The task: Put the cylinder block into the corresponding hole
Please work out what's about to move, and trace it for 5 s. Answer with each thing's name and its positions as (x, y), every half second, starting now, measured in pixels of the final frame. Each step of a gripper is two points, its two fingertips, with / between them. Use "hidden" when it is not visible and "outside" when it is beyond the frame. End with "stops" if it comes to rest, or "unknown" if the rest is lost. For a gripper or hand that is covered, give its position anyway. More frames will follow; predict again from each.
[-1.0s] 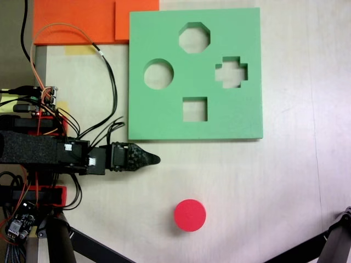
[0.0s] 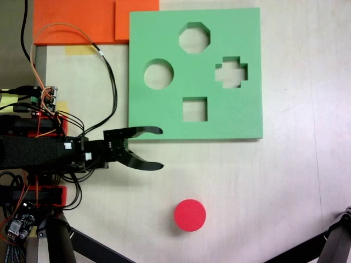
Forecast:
red cylinder block: (190, 215) (190, 215) (190, 215) (190, 215) (192, 216) (196, 213) (203, 173) (166, 77) (151, 68) (156, 65) (157, 68)
black robot gripper: (162, 131)/(163, 166) (181, 153)/(169, 194) (183, 174)/(164, 214) (196, 190)/(174, 228) (208, 202)/(187, 236) (213, 202)/(194, 236) (216, 157)/(207, 196) (165, 58)/(184, 93) (148, 53)/(172, 82) (152, 50)/(176, 78) (152, 51)/(177, 84)

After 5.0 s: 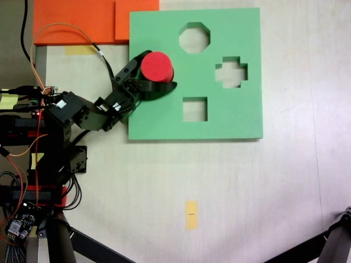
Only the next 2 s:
black robot gripper: (152, 51)/(177, 84) (134, 57)/(160, 93) (140, 93)/(158, 118) (152, 137)/(159, 145) (159, 163)/(160, 162)

